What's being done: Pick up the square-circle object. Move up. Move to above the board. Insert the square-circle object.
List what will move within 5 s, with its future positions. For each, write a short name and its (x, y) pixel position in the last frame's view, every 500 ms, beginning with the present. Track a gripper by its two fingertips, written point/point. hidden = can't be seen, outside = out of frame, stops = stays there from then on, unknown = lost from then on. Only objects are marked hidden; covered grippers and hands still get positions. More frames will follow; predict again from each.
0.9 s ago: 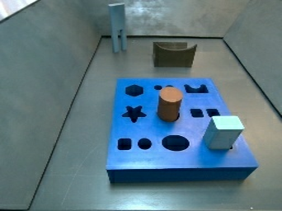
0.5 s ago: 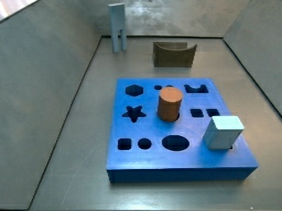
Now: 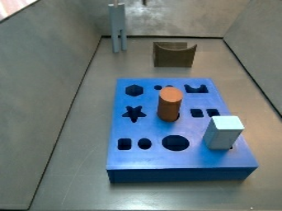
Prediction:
grey-blue two-pronged square-circle peg: (118, 25) (118, 25) (118, 25) (118, 25) (118, 25) (118, 25) (118, 25) (117, 24) (117, 15) (118, 9) (119, 6)
gripper: (144, 6)/(119, 8) (128, 10)/(105, 13) (131, 11)/(110, 14) (131, 16)/(110, 19) (129, 18)/(109, 21) (125, 18)/(113, 20) (124, 18)/(115, 20) (123, 17)/(113, 19) (122, 6)/(112, 7) outside outside

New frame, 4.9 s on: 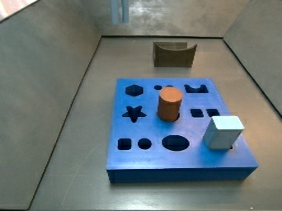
grey-blue two-pronged square-circle peg: (119, 7) (119, 2) (123, 4) (131, 8) (132, 14) (136, 30) (146, 61) (148, 82) (133, 95) (129, 114) (132, 124)
gripper: outside outside outside outside outside outside (167, 53)/(137, 56) (164, 80)/(133, 84) (147, 91)/(117, 94) (144, 110)/(117, 113) (146, 122)/(121, 124)

